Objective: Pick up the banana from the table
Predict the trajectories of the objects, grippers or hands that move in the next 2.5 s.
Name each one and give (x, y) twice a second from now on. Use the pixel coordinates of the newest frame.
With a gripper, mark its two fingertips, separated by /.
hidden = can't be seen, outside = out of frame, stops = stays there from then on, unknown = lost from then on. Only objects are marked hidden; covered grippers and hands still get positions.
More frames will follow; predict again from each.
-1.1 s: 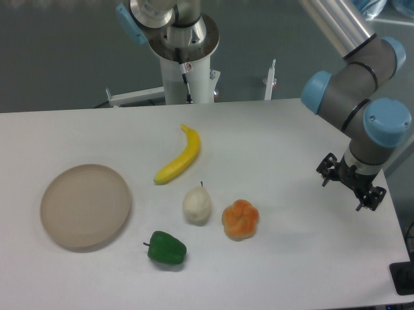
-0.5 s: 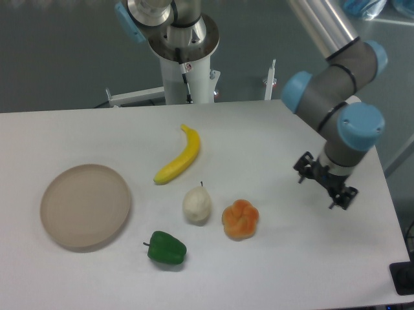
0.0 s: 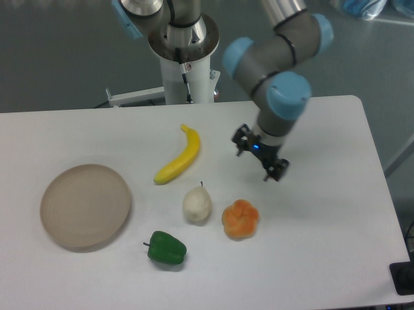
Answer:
yellow banana: (182, 157) (182, 157) (182, 157) (191, 156) (209, 155) (236, 156)
gripper: (265, 176)/(240, 153) (207, 165)/(181, 147) (199, 167)/(174, 150) (187, 163)/(186, 162) (202, 161)/(202, 161) (243, 162)/(242, 162)

